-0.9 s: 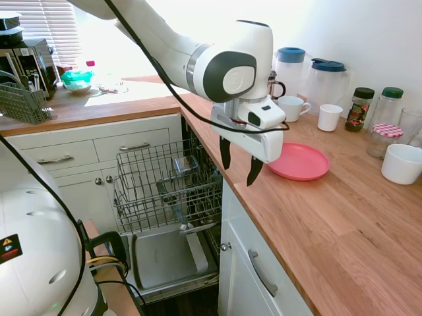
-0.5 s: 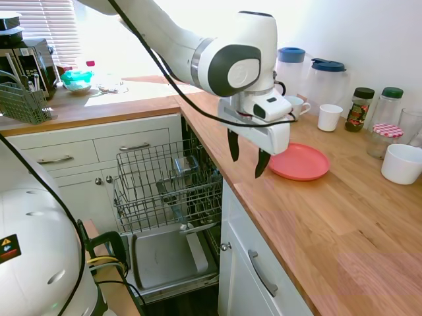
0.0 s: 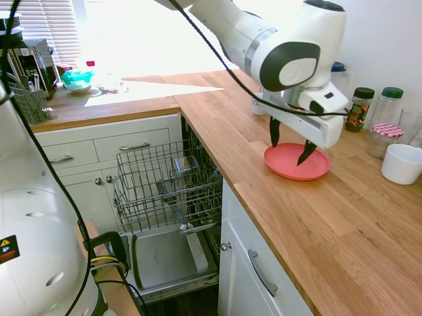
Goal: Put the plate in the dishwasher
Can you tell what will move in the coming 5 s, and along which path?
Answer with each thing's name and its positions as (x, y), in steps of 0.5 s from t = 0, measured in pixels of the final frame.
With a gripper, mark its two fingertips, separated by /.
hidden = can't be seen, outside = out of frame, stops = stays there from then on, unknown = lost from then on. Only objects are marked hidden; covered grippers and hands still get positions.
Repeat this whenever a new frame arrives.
red plastic plate: (297, 161) (297, 161) (297, 161) (297, 161) (293, 160) (290, 158) (282, 150) (267, 124) (222, 104) (176, 120) (147, 135)
robot gripper: (274, 147)/(297, 165) (297, 149)/(320, 168) (307, 155)/(329, 176) (306, 164)/(321, 180) (307, 169)/(315, 178) (309, 170)/(311, 175) (302, 157)/(304, 161) (288, 125)/(290, 130) (243, 97)/(246, 102) (191, 108)/(195, 112) (156, 120)/(160, 121)

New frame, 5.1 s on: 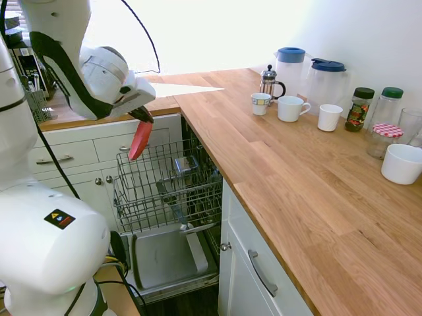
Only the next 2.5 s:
red plastic plate: (141, 138) (153, 142) (164, 162) (160, 166) (158, 172) (158, 171)
robot gripper: (149, 122)/(153, 122) (155, 126)/(160, 124) (165, 144)/(169, 142) (159, 153)/(165, 151) (158, 164)/(162, 162) (152, 164)/(158, 161)

